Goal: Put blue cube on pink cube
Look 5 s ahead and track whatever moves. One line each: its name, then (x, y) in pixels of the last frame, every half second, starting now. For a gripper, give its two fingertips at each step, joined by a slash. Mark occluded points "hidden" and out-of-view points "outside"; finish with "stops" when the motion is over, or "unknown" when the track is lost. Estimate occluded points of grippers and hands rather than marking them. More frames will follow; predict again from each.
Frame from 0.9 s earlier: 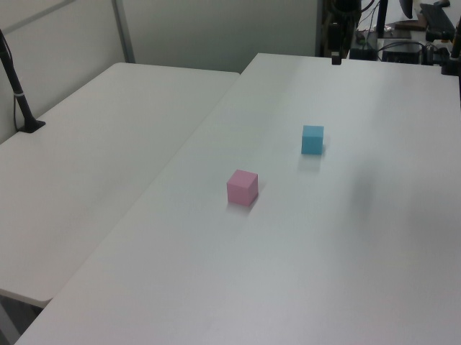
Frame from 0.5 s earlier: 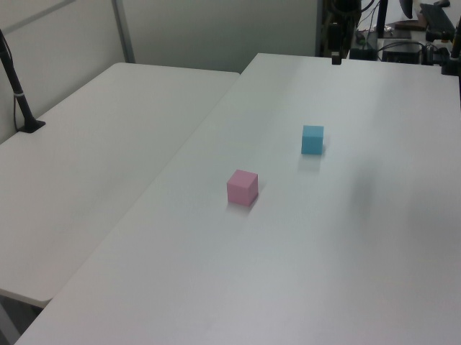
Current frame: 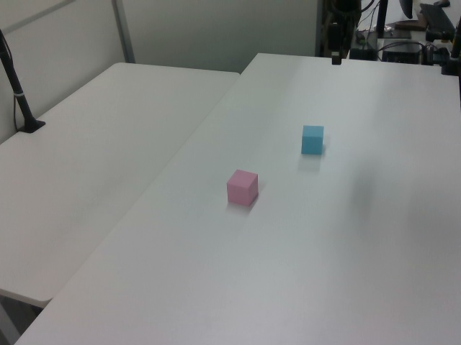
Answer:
blue cube: (313, 140) (313, 140) (313, 140) (313, 140) (313, 140) (313, 140) (313, 140) (312, 140) (316, 103) (310, 94) (285, 115)
gripper: (346, 49)/(337, 64) (346, 49)/(337, 64) (346, 51)/(336, 66) (333, 58)/(323, 73) (319, 86)/(313, 101) (317, 108)/(314, 125) (316, 129)/(315, 146) (315, 138)/(315, 149) (317, 104)/(316, 115) (318, 85)/(314, 95) (289, 119)/(281, 131)

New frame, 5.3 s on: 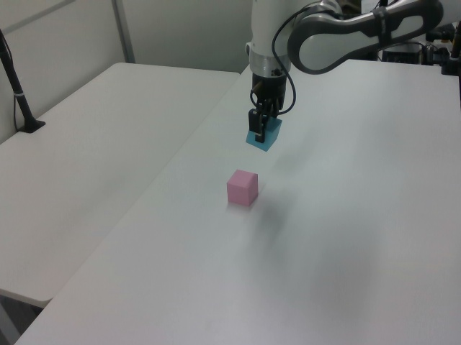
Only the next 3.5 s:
blue cube: (264, 133) (254, 144) (249, 160) (247, 169) stops
gripper: (270, 129)/(260, 141) (261, 141)/(250, 152) (257, 154)/(246, 166) (254, 166)/(243, 178) (257, 161)/(239, 178) (266, 125)/(246, 140) (317, 71)/(302, 85) (343, 57)/(331, 69)

